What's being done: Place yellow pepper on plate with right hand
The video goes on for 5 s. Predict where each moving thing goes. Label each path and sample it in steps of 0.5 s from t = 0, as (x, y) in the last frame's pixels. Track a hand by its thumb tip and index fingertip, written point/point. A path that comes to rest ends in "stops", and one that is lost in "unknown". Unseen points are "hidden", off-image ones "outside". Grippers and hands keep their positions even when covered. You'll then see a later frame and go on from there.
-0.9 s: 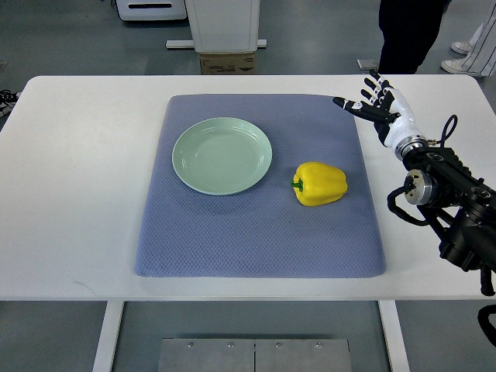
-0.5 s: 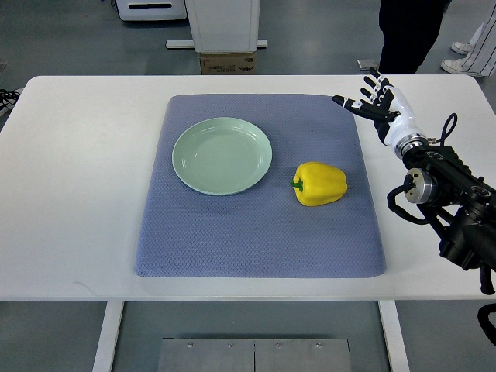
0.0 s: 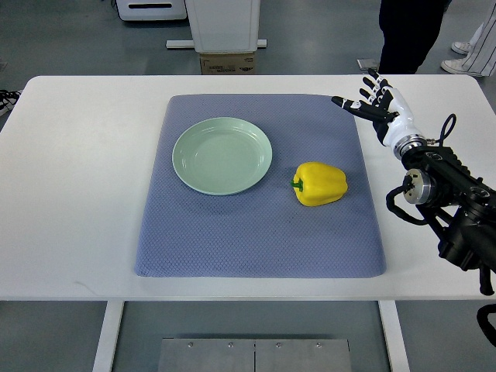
right robot hand: (332, 99)/(370, 71) (332, 99)/(370, 71) (333, 97)/(370, 68) (335, 94)/(372, 63) (326, 100)/(357, 55) (320, 135)/(332, 79) (315, 174)/(306, 109) (315, 199)/(296, 130) (319, 206)/(300, 141) (319, 208)/(301, 150) (316, 196)/(303, 148)

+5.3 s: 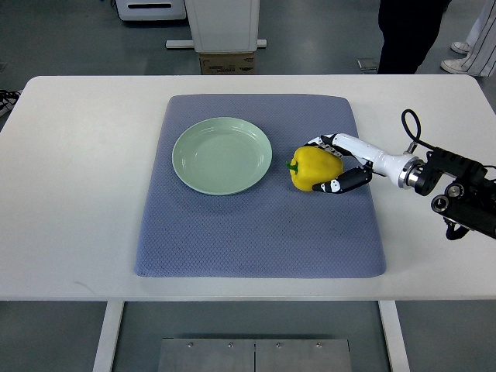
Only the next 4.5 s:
yellow bell pepper: (316, 168) (274, 143) (226, 146) (223, 154) (229, 159) (230, 161) stops
right robot hand: (313, 188)/(304, 145) (270, 163)/(261, 119) (222, 166)/(214, 122) (219, 174)/(211, 130) (226, 178)/(214, 136) (240, 162)/(234, 106) (272, 136)/(282, 73) (321, 110)/(351, 63) (343, 102)/(381, 74) (343, 99)/(381, 81)

